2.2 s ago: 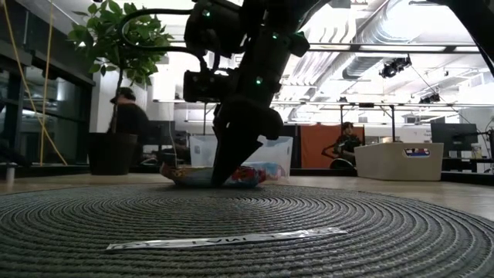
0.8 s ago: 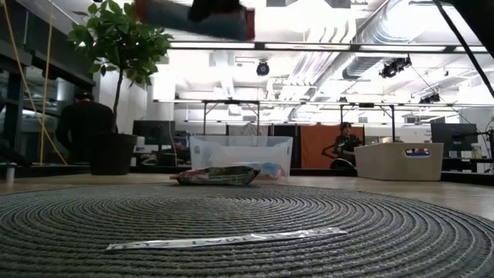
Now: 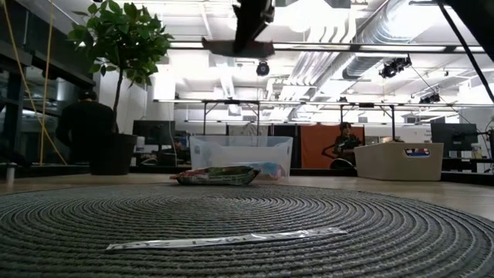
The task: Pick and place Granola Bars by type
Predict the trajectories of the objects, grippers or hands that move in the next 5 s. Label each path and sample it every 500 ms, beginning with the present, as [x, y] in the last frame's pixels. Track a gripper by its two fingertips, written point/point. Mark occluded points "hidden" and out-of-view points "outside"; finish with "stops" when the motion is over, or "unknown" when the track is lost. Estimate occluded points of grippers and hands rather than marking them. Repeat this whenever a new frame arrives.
light blue and red granola bar: [239, 49] [249, 73] [250, 126] [248, 145] [246, 154] stops
robot's right gripper: [237, 52]/[238, 52] [247, 76]/[248, 76] [250, 133]/[251, 135] [243, 151]/[245, 152] [243, 151]/[245, 152] [241, 135]/[245, 138] [213, 62]/[216, 70] [192, 20]/[194, 35] [177, 38]/[183, 52] [190, 131]/[193, 135] [218, 174]/[219, 173]

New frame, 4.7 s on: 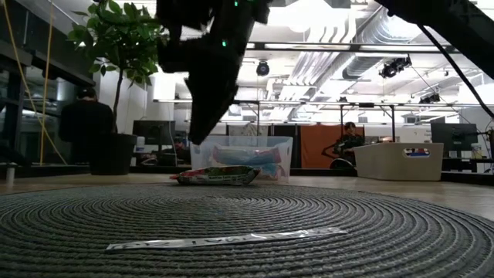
dark blue multicolored granola bar: [216, 176] [218, 176] [218, 176] [219, 176] [220, 177] [222, 176] [225, 175] [225, 170] [217, 146] [201, 81] [214, 34]
robot's right gripper: [195, 142]/[198, 143] [224, 188]/[224, 187] [226, 192]/[226, 188] [228, 180]/[228, 179] [220, 141]/[221, 142] [227, 173]/[229, 173] [232, 184]/[234, 182] [234, 183]/[234, 182] [229, 171]/[230, 171] [204, 91]/[205, 92] [210, 29]/[212, 31]

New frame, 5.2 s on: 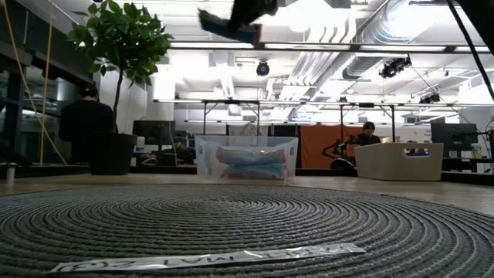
dark blue multicolored granola bar: [229, 29] [245, 62] [250, 93] [254, 125] [259, 157] stops
robot's right gripper: [228, 32]/[229, 33] [248, 64]/[248, 63] [245, 108]/[245, 108] [243, 128]/[243, 129] [272, 161]/[271, 161] [273, 166]/[272, 167] [268, 150]/[268, 154] [264, 100]/[264, 105] [269, 16]/[269, 16] outside outside

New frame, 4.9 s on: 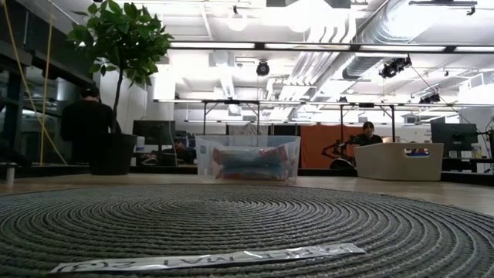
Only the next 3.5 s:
robot's right gripper: outside [400, 2]/[399, 2] [420, 14]/[420, 14] [422, 12]/[422, 12] [418, 14]/[418, 14] [415, 19]/[415, 19] [411, 31]/[411, 31] [408, 34]/[408, 34]

